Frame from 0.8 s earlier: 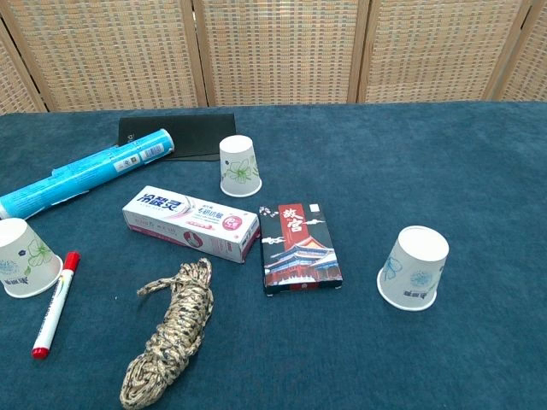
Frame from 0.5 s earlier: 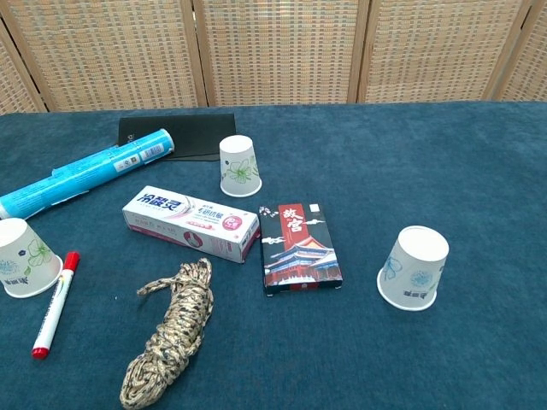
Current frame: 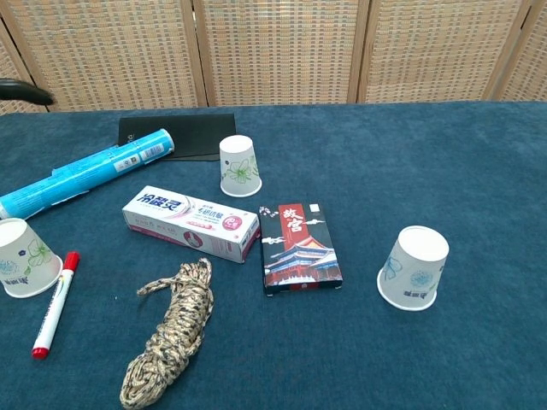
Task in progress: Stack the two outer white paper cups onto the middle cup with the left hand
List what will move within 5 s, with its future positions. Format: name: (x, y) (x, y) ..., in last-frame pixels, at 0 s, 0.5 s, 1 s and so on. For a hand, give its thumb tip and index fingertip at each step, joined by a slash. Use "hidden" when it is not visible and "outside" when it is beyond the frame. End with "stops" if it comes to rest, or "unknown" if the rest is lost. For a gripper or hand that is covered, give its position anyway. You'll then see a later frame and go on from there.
white paper cup with blue flower print: (413, 268) (413, 268) (413, 268) (413, 268) (422, 258) (399, 156) (306, 79) (247, 92) (231, 105) (235, 137) (238, 159)
five-fingered robot hand: (0, 192)/(52, 102) (168, 200)/(280, 107) (327, 239)/(443, 172) (373, 270)/(478, 222) (407, 266)/(459, 242) (388, 165)/(428, 143) (300, 90)/(327, 65) (244, 99)/(264, 76) (229, 113)/(248, 89) (225, 131)/(259, 95) (219, 132)/(270, 79)

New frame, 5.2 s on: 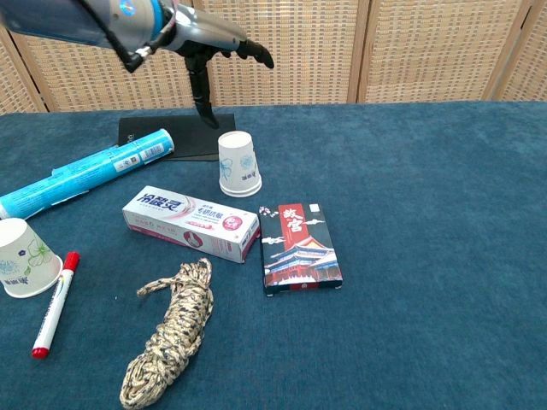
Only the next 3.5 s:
white paper cup with green flower print: (23, 258) (23, 258) (23, 258) (23, 258) (22, 242) (69, 178) (174, 125) (212, 116)
five-fingered robot hand: (216, 127)/(272, 67) (58, 183)/(136, 101) (5, 247)/(49, 164) (0, 274)/(39, 212) (3, 249)/(23, 214) (44, 187)/(71, 148) (158, 129)/(178, 95) (198, 118)/(215, 88)

